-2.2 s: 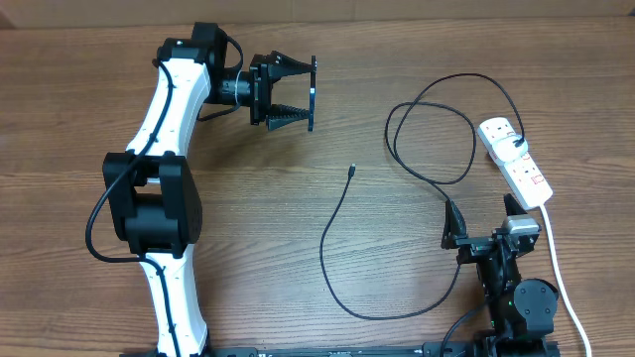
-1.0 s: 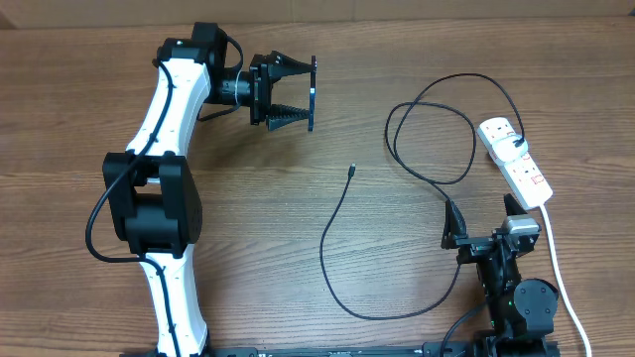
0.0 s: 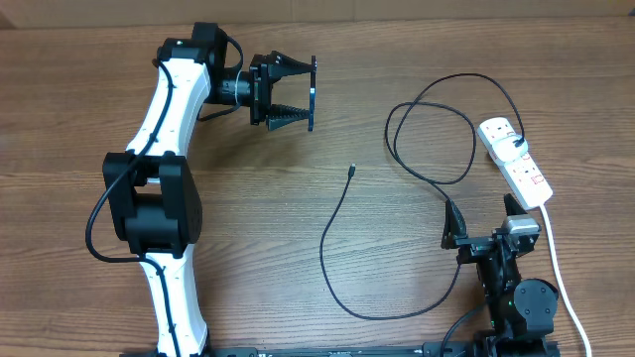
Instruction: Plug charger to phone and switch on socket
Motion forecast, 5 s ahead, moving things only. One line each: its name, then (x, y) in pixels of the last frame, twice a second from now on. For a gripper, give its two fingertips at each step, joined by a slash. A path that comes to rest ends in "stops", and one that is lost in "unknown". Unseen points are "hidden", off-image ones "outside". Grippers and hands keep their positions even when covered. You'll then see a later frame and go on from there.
robot's right gripper: (449, 202)/(504, 196) (446, 203)/(501, 195) (435, 205)/(475, 194) (458, 231)/(491, 190) (452, 189)/(510, 162) (399, 165)/(436, 147) (354, 152)/(411, 140) (299, 133)/(358, 121) (293, 108)/(353, 104) (295, 107)/(342, 106) (303, 103)/(334, 103)

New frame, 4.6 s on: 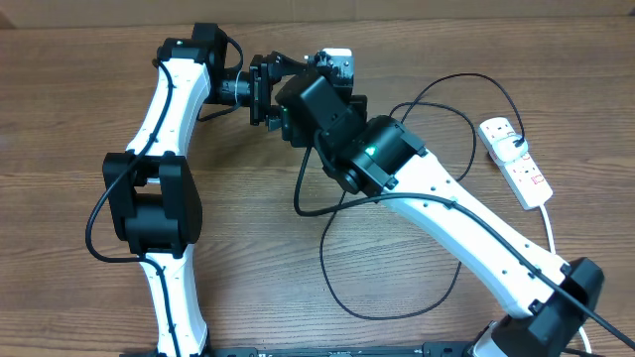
robot's right gripper: (297, 107)/(341, 106) (303, 102)/(333, 102) (300, 107)/(329, 106) (303, 108)/(327, 109) (303, 109)/(325, 109) (305, 106)/(322, 106) (307, 105)/(323, 105) (309, 104)/(321, 104) (310, 104)/(321, 104) (312, 104)/(319, 104) (318, 104)/(318, 104)

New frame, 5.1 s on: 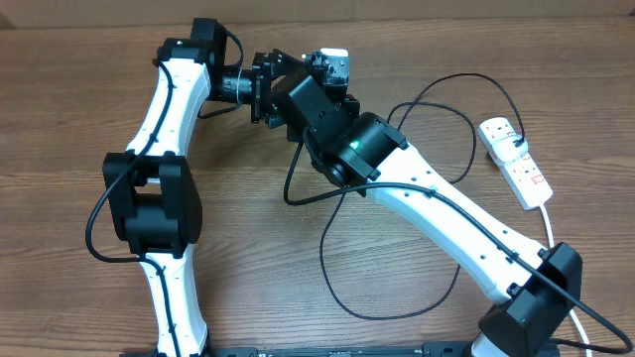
Galaxy smartphone: hidden hidden hidden (382, 54) (381, 53) (388, 48) (385, 61) (350, 75) (350, 75) stops
robot's left gripper: (311, 109)/(314, 72) (312, 111)/(315, 61) (309, 114)/(316, 67) (308, 117)/(318, 70) (308, 115)/(318, 72) (310, 102)/(316, 71) (313, 100)/(317, 47) (328, 96)/(333, 49) (329, 89)/(332, 56) stops
robot's right gripper: (318, 104)/(318, 104) (320, 102)/(320, 102) (356, 79)/(356, 79) (378, 67)/(378, 67) (377, 68)/(377, 68) (384, 61)/(384, 61) (382, 73)/(382, 73) (349, 86)/(349, 86) (354, 83)/(354, 83) (340, 89)/(340, 89) (345, 86)/(345, 86)

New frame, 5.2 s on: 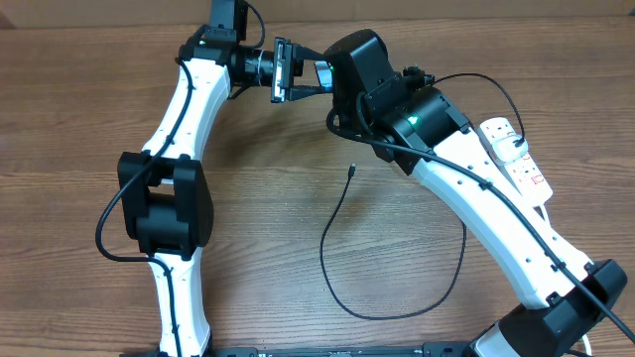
Galaxy smartphone: (345, 76) (344, 76) (343, 76) (343, 75) (340, 74) (297, 86) (254, 97) (245, 92) (246, 83) (246, 73) (246, 75)
robot's left gripper: (333, 87)/(336, 63) (334, 81)/(336, 66) (335, 76)/(336, 71) (335, 74)/(335, 73) (333, 73)/(333, 73) (318, 78)/(318, 78) (247, 94)/(247, 94) (246, 84)/(246, 84) (240, 76)/(240, 76) stops
robot's right gripper: (345, 86)/(345, 86) (344, 87)/(344, 88) (343, 85)/(343, 85) (340, 78)/(341, 89) (344, 47)/(362, 98) (452, 76)/(487, 123) (412, 134)/(455, 164) (366, 155)/(412, 173) (362, 157)/(401, 172) (359, 169)/(394, 182) (347, 177)/(376, 187)

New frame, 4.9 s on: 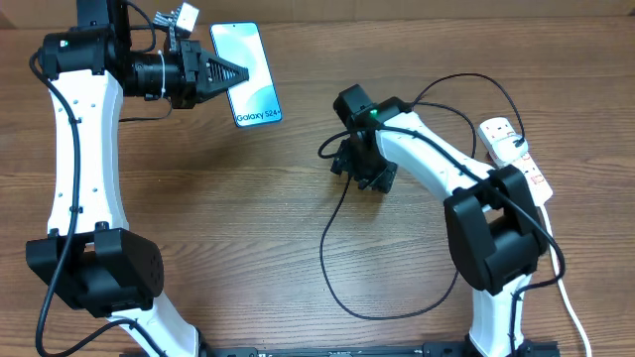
Galaxy smartphone: (246, 74) (246, 75) (246, 75) (246, 76) (246, 76) (246, 76) (246, 76) (246, 76) (246, 50) (250, 29) (265, 33)
black charger cable: (419, 192) (419, 192) (419, 192) (419, 192) (419, 192) (419, 192) (419, 192) (419, 192) (419, 188) (416, 185) (410, 182)
robot's left gripper: (243, 76)/(243, 76) (243, 77)/(243, 76) (243, 77)/(243, 77) (243, 77)/(243, 77) (243, 77)/(243, 77) (243, 77)/(243, 77) (243, 77)/(243, 77) (243, 77)/(243, 77) (243, 49)/(243, 49) (240, 22)/(240, 22) (269, 29)/(269, 29)
robot's right gripper: (345, 175)/(376, 186) (346, 181)/(372, 189) (349, 181)/(364, 186) (351, 181)/(360, 184) (352, 181)/(356, 182) (352, 181)/(354, 181) (350, 181)/(354, 182) (352, 182)/(352, 182) (349, 175)/(349, 175) (345, 151)/(345, 151) (307, 160)/(307, 160)

